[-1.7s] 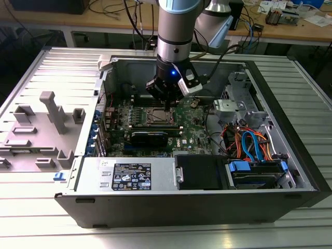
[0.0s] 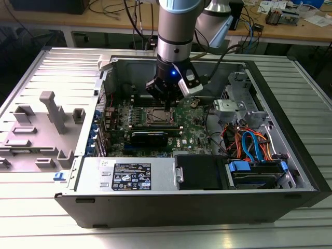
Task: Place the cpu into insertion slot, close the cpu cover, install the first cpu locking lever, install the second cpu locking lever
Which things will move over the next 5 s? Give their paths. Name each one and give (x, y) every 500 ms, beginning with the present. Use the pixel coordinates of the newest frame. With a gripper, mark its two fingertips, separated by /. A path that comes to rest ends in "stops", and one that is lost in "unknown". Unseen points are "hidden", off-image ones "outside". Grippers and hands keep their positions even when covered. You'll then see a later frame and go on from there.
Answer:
metal cpu locking lever: (171, 119) (171, 119) (171, 119) (170, 119) (168, 120) (167, 120) (166, 120) (165, 120) (164, 121) stops
gripper: (167, 109)/(167, 109) (167, 111)/(167, 111) (167, 114)/(167, 114) (167, 118)/(167, 118) (165, 118)/(165, 118) (162, 118)/(162, 118) (161, 118)/(161, 118) (160, 118)/(159, 118) (158, 119)/(158, 119) (156, 120)/(156, 120) (154, 121)/(154, 121)

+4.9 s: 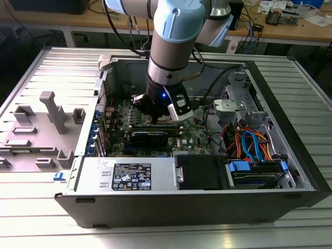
gripper: (154, 121)/(154, 121) (152, 122)/(152, 122) (150, 122)/(149, 122) (149, 123)/(149, 123) (148, 122)/(148, 122) stops

